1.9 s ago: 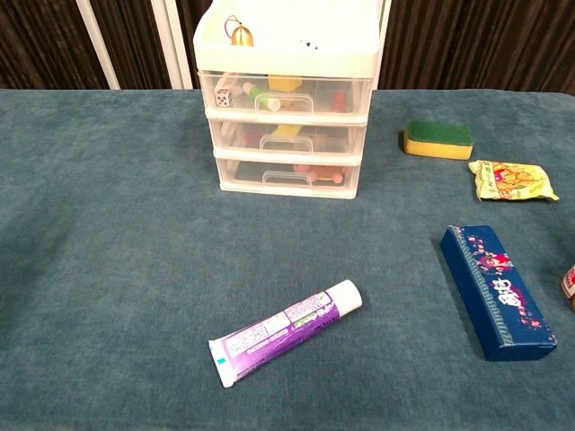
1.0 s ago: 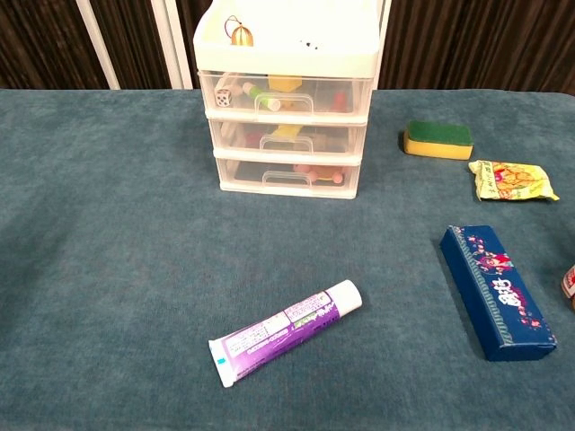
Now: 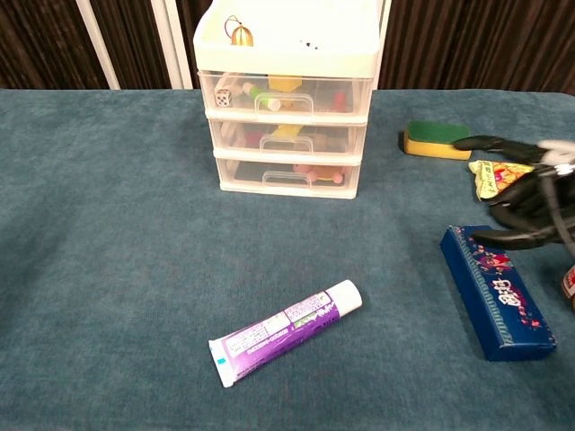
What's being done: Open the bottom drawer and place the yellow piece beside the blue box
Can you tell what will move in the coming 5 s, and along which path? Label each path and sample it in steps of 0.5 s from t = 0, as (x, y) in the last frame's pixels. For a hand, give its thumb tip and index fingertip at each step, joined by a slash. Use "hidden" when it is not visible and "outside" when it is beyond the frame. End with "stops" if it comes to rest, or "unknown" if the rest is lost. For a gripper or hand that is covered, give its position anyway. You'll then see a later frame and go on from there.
five-fingered robot hand: (473, 236)/(454, 145) (352, 221)/(350, 158) (287, 218)/(296, 164) (264, 198)/(281, 155) (264, 184)/(279, 146) (257, 184)/(273, 147) (255, 181)/(267, 148) (247, 181)/(262, 146) (244, 182)/(261, 147) (242, 185)/(259, 149) (238, 190)/(255, 152)

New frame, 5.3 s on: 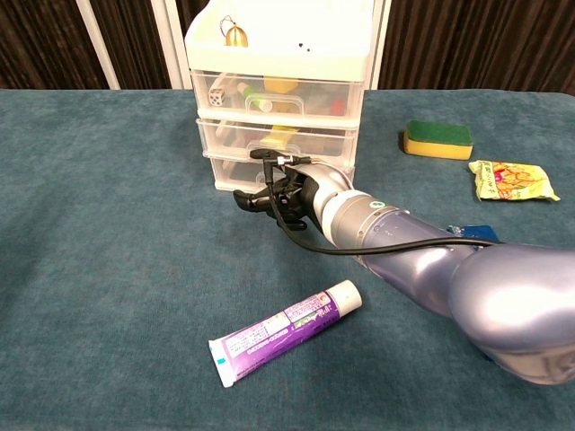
clear plastic drawer: (279, 130) (276, 136) (273, 143) (270, 150) (268, 156) (264, 163) (261, 171) stops
small yellow packet: (278, 138) (275, 144) (272, 150) (269, 157) (265, 164) (262, 172) (258, 180) stops
yellow chick toy: (283, 112) (280, 117) (278, 123) (275, 129) (273, 135) (269, 140) (265, 145) stops
red plastic cap: (337, 112) (336, 118) (335, 125) (333, 132) (332, 138) (330, 143) (327, 149) (326, 151) (326, 151) hidden (326, 151)
five-fingered robot hand: (235, 193)/(252, 154) (235, 200)/(248, 162) (232, 211)/(243, 171) (228, 222)/(238, 179) (225, 232)/(232, 187) (221, 244)/(227, 196) (216, 257)/(219, 208) (217, 261)/(216, 213) (217, 242)/(215, 183) (233, 191)/(217, 112) (283, 152)/(238, 74)

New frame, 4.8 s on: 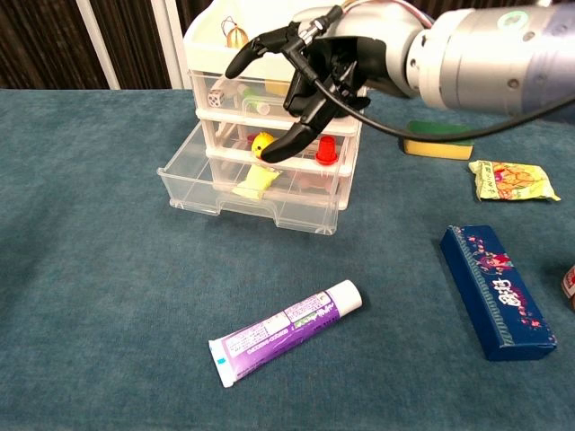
five-fingered robot hand: (263, 157)/(228, 75) (301, 152)/(245, 79) (294, 170)/(236, 106) (302, 176)/(243, 122) (296, 189)/(234, 139) (293, 192)/(232, 145) (288, 198)/(236, 159) (284, 200)/(239, 170) (280, 199)/(240, 171) (277, 199)/(240, 174) (274, 199)/(241, 176)

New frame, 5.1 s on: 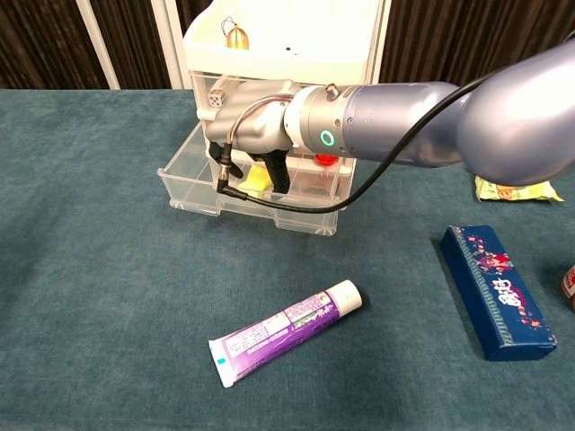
small yellow packet: (257, 182) (257, 183) (257, 183) (258, 183) (257, 184) (255, 186) (253, 185) (258, 167) (273, 125) (360, 115) (430, 155)
five-fingered robot hand: (274, 199)/(241, 176) (272, 199)/(242, 179) (270, 199)/(243, 180) (271, 198)/(246, 180) (271, 198)/(246, 181) (269, 199)/(244, 183) (267, 198)/(243, 183) (271, 181)/(247, 165) (285, 141)/(261, 122) (371, 131)/(344, 104) (440, 169)/(412, 144)

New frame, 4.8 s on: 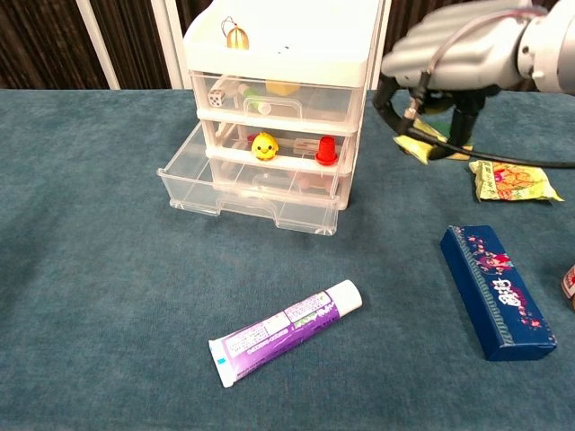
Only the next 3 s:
small yellow packet: (421, 141) (442, 176) (445, 208) (443, 222) stops
five-fingered robot hand: (431, 156)/(403, 130) (452, 189)/(425, 164) (461, 212)/(426, 184) (475, 194)/(433, 159) (489, 170)/(444, 129) outside outside

